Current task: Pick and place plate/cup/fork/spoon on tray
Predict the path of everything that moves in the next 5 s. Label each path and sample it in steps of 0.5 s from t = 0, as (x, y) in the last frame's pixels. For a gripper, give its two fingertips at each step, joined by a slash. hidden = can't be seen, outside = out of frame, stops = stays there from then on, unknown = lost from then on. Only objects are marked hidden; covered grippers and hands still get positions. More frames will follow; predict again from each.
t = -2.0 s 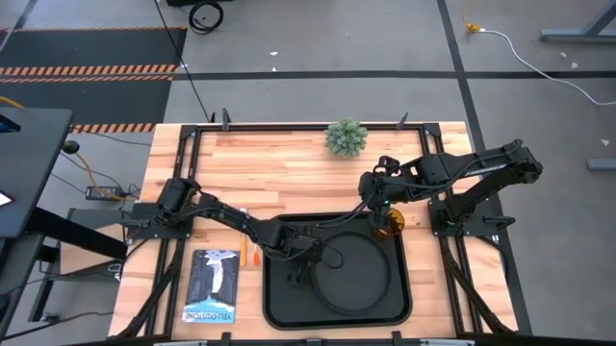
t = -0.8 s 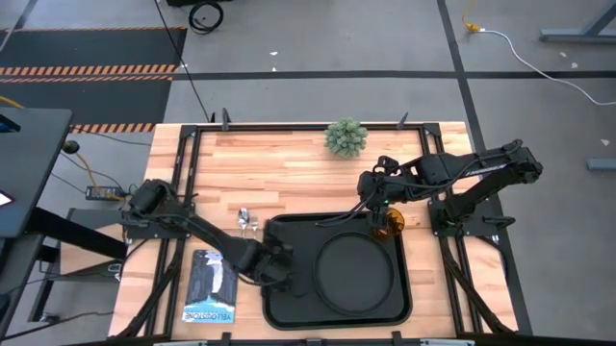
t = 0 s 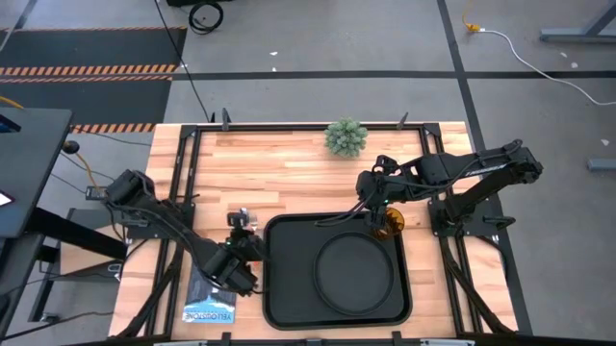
robot's left gripper: (254, 232)/(254, 234) (240, 229)/(241, 231) (243, 236)/(248, 240) (252, 231)/(260, 235) (248, 231)/(256, 235) (251, 233)/(259, 235) stops
robot's right gripper: (360, 200)/(362, 190) (356, 198)/(359, 188) (346, 183)/(349, 173) (348, 182)/(351, 172) (347, 188)/(350, 178) (345, 192)/(347, 182) (345, 192)/(346, 182) (343, 197)/(344, 187) stops

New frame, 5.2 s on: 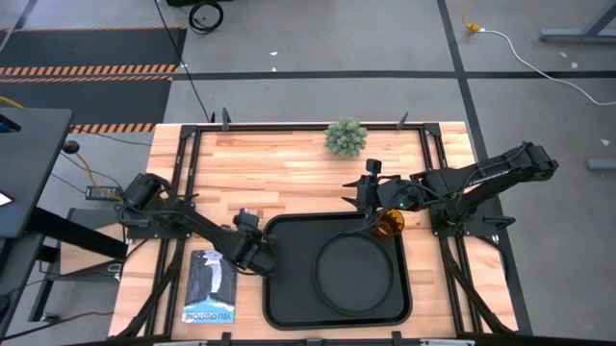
orange-handled fork: (256, 237) (275, 247) (291, 258) (298, 266) stops
robot's left gripper: (255, 232)/(257, 232) (277, 234)/(278, 234) (297, 250)/(298, 250) (304, 258)/(305, 258) (302, 258)/(303, 258) (300, 260)/(303, 261) (295, 265)/(300, 268) (293, 266)/(297, 270) (287, 280)/(290, 285) (288, 288)/(291, 293) (290, 285)/(293, 291)

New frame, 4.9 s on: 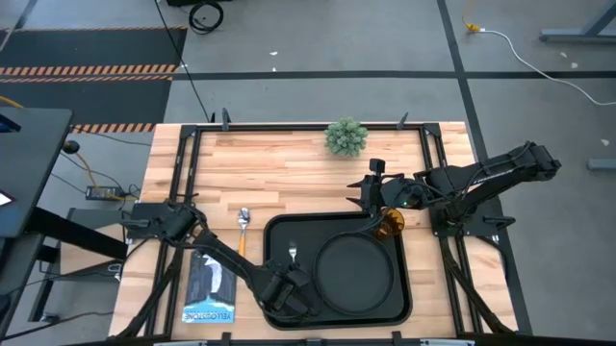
robot's left gripper: (291, 286)/(294, 291) (287, 275)/(289, 281) (285, 272)/(285, 277) (287, 266)/(287, 266) (289, 262)/(289, 262) (291, 263)/(291, 264) (293, 263)/(293, 263) (293, 262)/(293, 262) (296, 262)/(296, 262) (295, 268)/(295, 268) (297, 280)/(297, 280)

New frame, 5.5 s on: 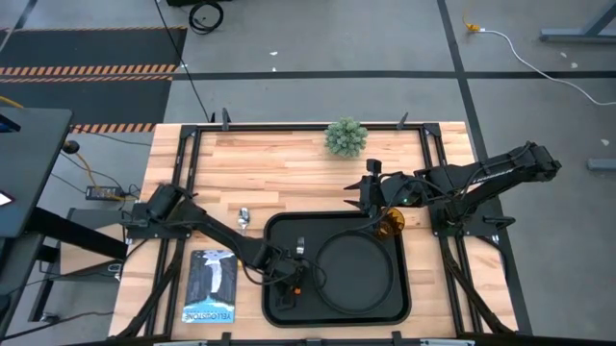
robot's left gripper: (295, 290)/(295, 290) (298, 290)/(298, 290) (296, 278)/(296, 278) (292, 260)/(292, 260) (292, 256)/(293, 261) (293, 253)/(294, 258) (298, 252)/(299, 256) (295, 247)/(296, 251) (290, 227)/(291, 230) stops

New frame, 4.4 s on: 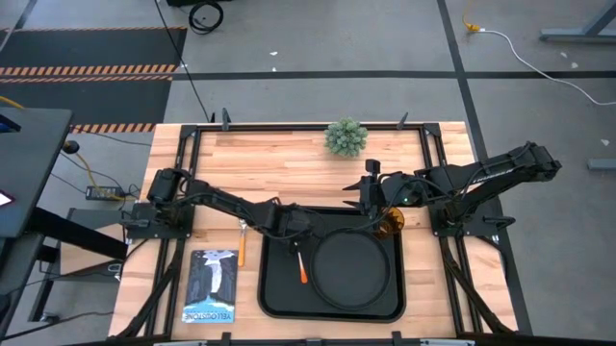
robot's left gripper: (288, 226)/(289, 228) (292, 226)/(293, 228) (291, 230)/(293, 232) (298, 230)/(299, 232) (295, 226)/(296, 228) (255, 224)/(257, 228) (236, 219)/(238, 220) (237, 231)/(246, 234) stops

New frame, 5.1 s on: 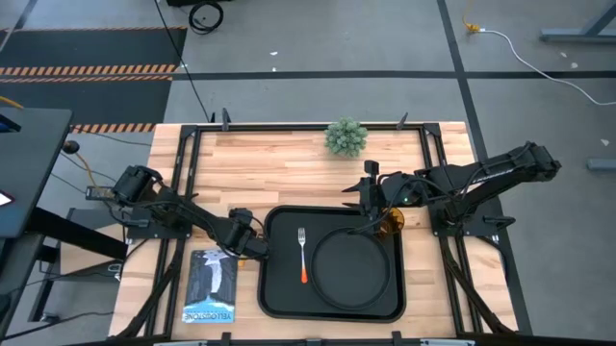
orange-handled spoon: (244, 237) (242, 237) (247, 230) (266, 234) (288, 243) (288, 253) stops
robot's left gripper: (240, 234)/(248, 237) (244, 237)/(247, 238) (248, 229)/(251, 230) (262, 226)/(265, 228) (291, 241)/(294, 241) (290, 250)/(293, 251) (288, 253)/(291, 253) (287, 252)/(293, 253) (286, 256)/(292, 258) (289, 262)/(292, 267) (295, 241)/(295, 245)

